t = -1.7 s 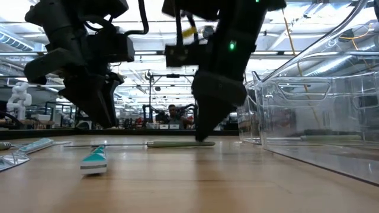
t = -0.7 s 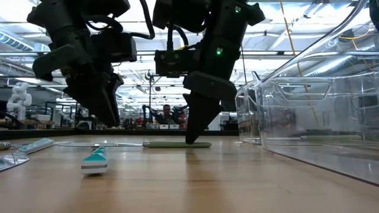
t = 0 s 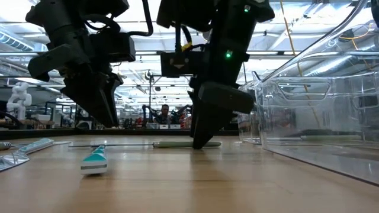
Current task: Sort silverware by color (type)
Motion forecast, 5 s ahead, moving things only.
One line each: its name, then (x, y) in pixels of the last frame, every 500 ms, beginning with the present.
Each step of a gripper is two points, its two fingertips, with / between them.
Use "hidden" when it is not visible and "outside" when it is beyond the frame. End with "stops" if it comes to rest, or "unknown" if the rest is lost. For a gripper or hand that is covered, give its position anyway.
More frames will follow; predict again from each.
robot's left gripper: (116, 126)/(111, 127) (117, 125)/(112, 126) (117, 125)/(112, 126) (122, 122)/(117, 123) (121, 122)/(116, 122) (117, 123)/(113, 124) (107, 123)/(101, 123) (107, 114)/(102, 115) (116, 125)/(108, 132) (100, 133)/(87, 143) (83, 126)/(68, 139)
robot's right gripper: (193, 160)/(192, 149) (192, 161)/(192, 160) (195, 162)/(195, 162) (196, 145)/(196, 143) (200, 163)/(201, 157) (199, 164)/(199, 160) (197, 161)/(197, 161) (198, 163)/(198, 163) (199, 163)/(199, 163) stops

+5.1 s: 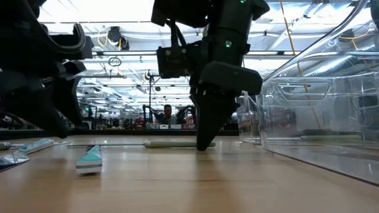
green-handled knife: (142, 145) (142, 145) (139, 145) (134, 145) (129, 145) (129, 145) stops
teal-handled knife: (91, 159) (91, 159) (89, 159) (86, 159) (82, 159) stops
robot's left gripper: (80, 126)/(66, 138) (83, 122)/(69, 134) (84, 123)/(70, 134) (92, 113)/(78, 122) (95, 119)/(85, 128) (87, 126)/(77, 133) (86, 138)/(80, 143) (76, 152)/(67, 156) (69, 154)/(59, 159) (72, 153)/(62, 158) (73, 153)/(64, 157)
robot's right gripper: (199, 162)/(199, 161) (192, 149)/(190, 140) (196, 171)/(195, 166) (196, 172)/(196, 172) (198, 175)/(198, 175) (201, 179)/(201, 179) (200, 178)/(200, 178) (194, 158)/(194, 157) (194, 153)/(194, 144) (197, 152)/(197, 145) (187, 142)/(189, 137)

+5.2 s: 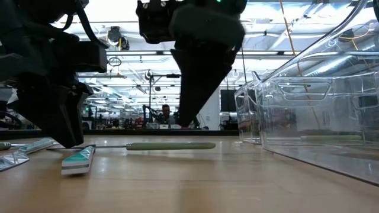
green-handled knife: (131, 147) (134, 146) (134, 146) (134, 146) (135, 144) (140, 131) (153, 100) (173, 63) hidden (251, 12) (309, 70)
robot's left gripper: (74, 153)/(64, 157) (76, 152)/(67, 156) (77, 152)/(67, 156) (82, 144)/(72, 148) (90, 91)/(81, 94) (82, 78)/(73, 82) (88, 69)/(80, 72) (95, 14)/(89, 13) (100, 4)/outside (102, 1)/outside (115, 8)/(112, 3)
robot's right gripper: (180, 139)/(185, 132) (182, 152)/(186, 144) (194, 168)/(197, 160) (194, 167)/(195, 164) (195, 165)/(196, 163) (196, 144)/(196, 142) (210, 113)/(209, 112) (237, 57)/(234, 60) outside (299, 18)/(296, 21) (335, 72)/(333, 72)

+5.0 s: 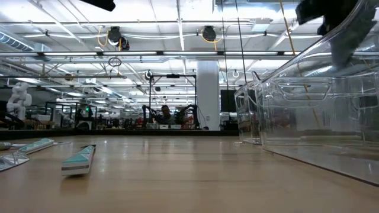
green-handled knife: (309, 70) (313, 86) (314, 102) (315, 121) (314, 138) stops
teal-handled knife: (81, 159) (81, 159) (81, 159) (81, 159) (81, 159) (81, 159) (81, 159) (81, 159) (81, 159) (80, 159) (105, 154)
robot's left gripper: (115, 8)/(112, 3) (117, 10)/(115, 5) (117, 10)/(115, 5) (117, 10)/(115, 5) (117, 10)/(115, 5) (109, 15)/(104, 10) (105, 45)/(82, 48) (102, 81)/(59, 100) (118, 110)/(72, 124) (110, 154)/(69, 168) (104, 172)/(98, 174)
robot's right gripper: (335, 72)/(333, 72) (343, 90)/(341, 89) (338, 102)/(335, 101) (338, 109)/(334, 108) (326, 99)/(322, 97) (276, 25)/(273, 31) (267, 12)/(259, 19) (269, 7)/(260, 15) (272, 12)/(262, 19) (273, 14)/(263, 20) (273, 15)/(263, 21)

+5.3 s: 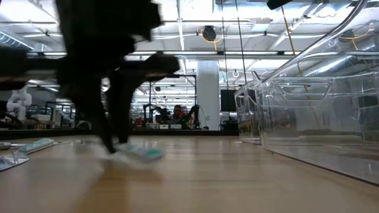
teal-handled knife: (123, 150) (161, 40) (194, 3) hidden hidden hidden (330, 43) (327, 46) (331, 58) (328, 70) (320, 82)
robot's left gripper: (122, 150)/(116, 152) (161, 53)/(156, 54) outside outside outside outside outside outside outside outside outside
robot's right gripper: (274, 16)/(264, 21) outside outside outside outside outside outside stops

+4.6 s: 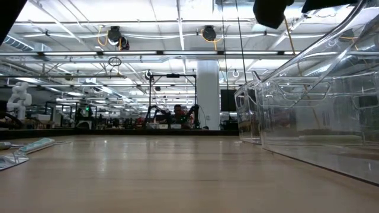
teal-handled knife: (326, 72) (319, 84) (317, 120) (317, 146) stops
teal-handled knife: (23, 153) (23, 153) (23, 153) (23, 153) (23, 153) (23, 153) (22, 153) (21, 153) (20, 152) (32, 153) (52, 155)
robot's left gripper: outside outside outside (372, 26)/(370, 32) (193, 4)/outside (109, 83)/(90, 83) (47, 115)/(27, 116) (51, 126)/(30, 129) (48, 146)/(26, 150) (50, 158)/(29, 163) (44, 160)/(38, 161)

